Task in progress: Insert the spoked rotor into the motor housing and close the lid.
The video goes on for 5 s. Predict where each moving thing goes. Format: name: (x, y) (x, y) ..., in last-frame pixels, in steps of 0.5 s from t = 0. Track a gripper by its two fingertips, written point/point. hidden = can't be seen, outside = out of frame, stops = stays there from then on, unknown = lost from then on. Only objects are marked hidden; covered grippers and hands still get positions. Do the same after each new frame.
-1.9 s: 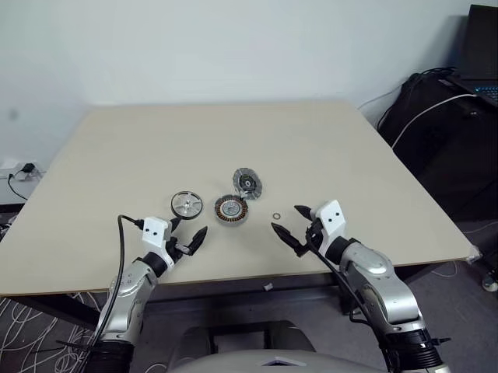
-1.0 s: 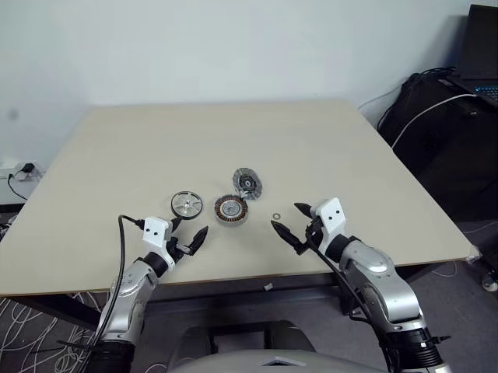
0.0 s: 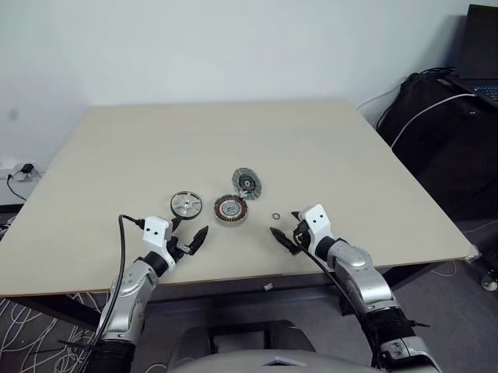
small metal washer: (276, 216) (275, 216) (275, 216) (274, 216) (273, 216) (273, 216) (251, 216) (235, 211) (227, 207) (224, 208) (222, 208)
right gripper: (269, 227)/(291, 212) (266, 224)/(287, 211) (264, 221)/(283, 210) (261, 217)/(280, 208) (261, 219)/(280, 209) (269, 217)/(276, 213) (250, 217)/(254, 213) (234, 213)/(238, 208) (227, 208)/(231, 204) (224, 209)/(228, 205) (221, 210)/(225, 206)

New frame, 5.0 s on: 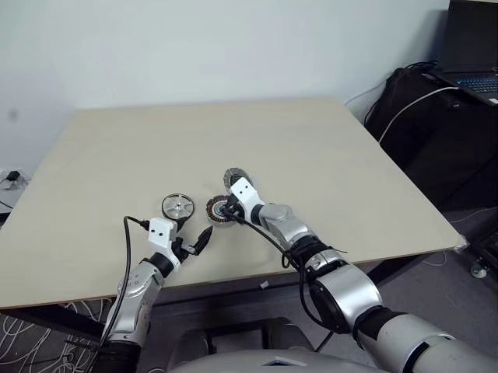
small metal washer: (222, 208) (226, 199) (226, 205) (224, 207) (223, 208) (223, 208) (222, 208) (222, 208) stops
left gripper: (186, 218)/(212, 226) (186, 218)/(212, 226) (186, 218)/(212, 226) (186, 218)/(212, 226) (186, 218)/(212, 226) (186, 218)/(212, 226) (186, 218)/(212, 226) (184, 217)/(211, 224) (170, 218)/(195, 218) (158, 216)/(178, 206) (176, 214)/(185, 203)
right gripper: (221, 210)/(225, 206) (225, 200)/(229, 197) (225, 207)/(229, 203) (223, 208)/(227, 204) (222, 209)/(226, 205) (222, 209)/(226, 205) (221, 209)/(225, 205) (221, 203)/(226, 200) (243, 198)/(248, 195) (254, 195)/(259, 193) (255, 193)/(260, 191)

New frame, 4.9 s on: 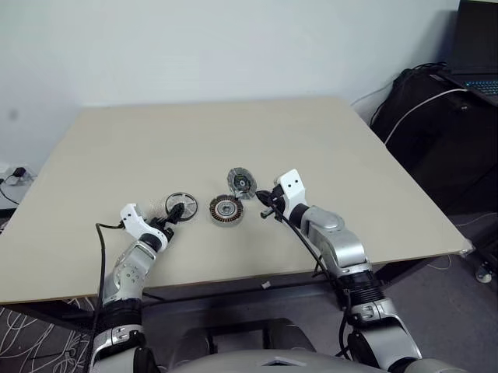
spoked metal rotor: (181, 207) (183, 205) (196, 200) (219, 194) (231, 196) (234, 203) (239, 209) stops
left gripper: (173, 215)/(184, 203) (187, 211)/(190, 206) (197, 210)/(201, 205) (219, 205)/(222, 200) (229, 207)/(233, 203) (230, 209)/(233, 203) (231, 206)/(235, 198) (226, 207)/(229, 199) (227, 207)/(229, 201) (236, 205)/(242, 202) (236, 206)/(242, 204)

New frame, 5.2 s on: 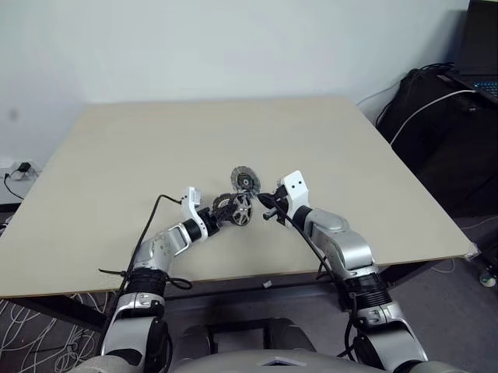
spoked metal rotor: (240, 210) (237, 206) (224, 205) (225, 195) (225, 196) (220, 202) (220, 202) (220, 204) stops
motor housing with copper coils: (230, 209) (230, 209) (223, 209) (220, 209) stops
round gray motor lid: (245, 182) (245, 182) (245, 193) (245, 198) stops
left gripper: (232, 207)/(237, 205) (227, 209)/(231, 204) (213, 210)/(216, 204) (215, 200)/(218, 194) (214, 201)/(217, 195) (209, 207)/(212, 201) (211, 205)/(214, 198) (204, 207)/(212, 192) (197, 208)/(203, 193) (196, 208)/(203, 199) (192, 209)/(200, 205)
right gripper: (257, 196)/(261, 194) (257, 196)/(261, 194) (257, 196)/(261, 194) (257, 196)/(261, 194) (258, 195)/(263, 193) (258, 195)/(262, 193) (258, 195)/(262, 193) (258, 195)/(263, 193) (258, 195)/(263, 193) (262, 186)/(267, 183) (242, 175)/(247, 173)

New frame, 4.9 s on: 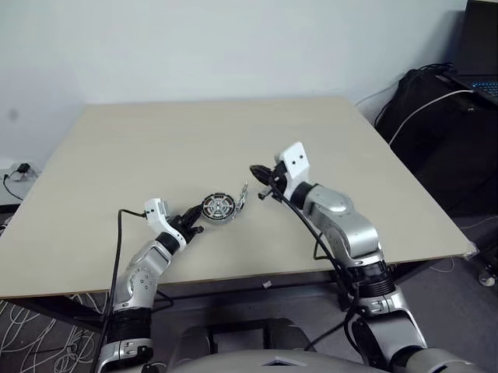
spoked metal rotor: (219, 207) (219, 207) (217, 207) (217, 207) (216, 206) (217, 206) (216, 205) (216, 206) (216, 207) (230, 206) (240, 206)
motor housing with copper coils: (219, 209) (219, 209) (218, 210) (218, 210) (217, 209) (218, 209) (216, 208) (216, 208) (216, 209) (230, 208) (240, 208)
round gray motor lid: (242, 198) (244, 198) (243, 198) (242, 197) (241, 197) (241, 196) (238, 194) (234, 191) (232, 190) (247, 189) (261, 189)
left gripper: (194, 208)/(202, 204) (184, 210)/(192, 205) (182, 210)/(190, 206) (183, 211)/(190, 207) (184, 213)/(191, 208) (184, 215)/(191, 210) (185, 216)/(192, 212) stops
right gripper: (250, 167)/(255, 166) (209, 207)/(215, 202) (208, 214)/(215, 202) (207, 223)/(217, 197) (209, 230)/(220, 194) (206, 230)/(220, 194) (203, 227)/(219, 194) (208, 225)/(219, 195) (208, 222)/(219, 195) (222, 221)/(232, 194) (231, 220)/(243, 194)

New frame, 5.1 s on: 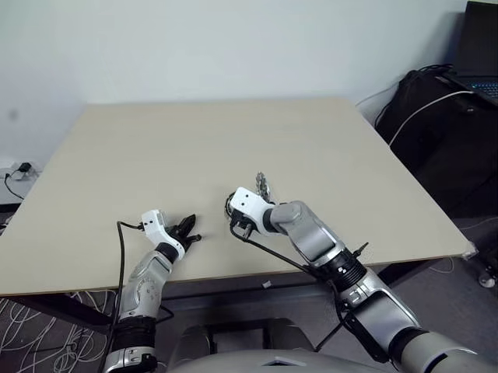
spoked metal rotor: (242, 206) (246, 215) (240, 225) (239, 230) (240, 232) (240, 232) (240, 232) (240, 232) (240, 232) hidden hidden
motor housing with copper coils: (242, 208) (246, 218) (240, 228) (239, 232) stops
round gray motor lid: (263, 189) (268, 197) (263, 206) (258, 210) (261, 212) (261, 213) (261, 213) (256, 215) (240, 227) stops
right gripper: (233, 220)/(245, 194) (238, 229)/(250, 204) (234, 241)/(246, 214) (231, 249)/(242, 215) (201, 240)/(210, 224) (261, 121)/(272, 126) (284, 204)/(289, 200) (259, 215)/(263, 211) (237, 225)/(241, 222) (226, 236)/(230, 232) (225, 235)/(229, 232)

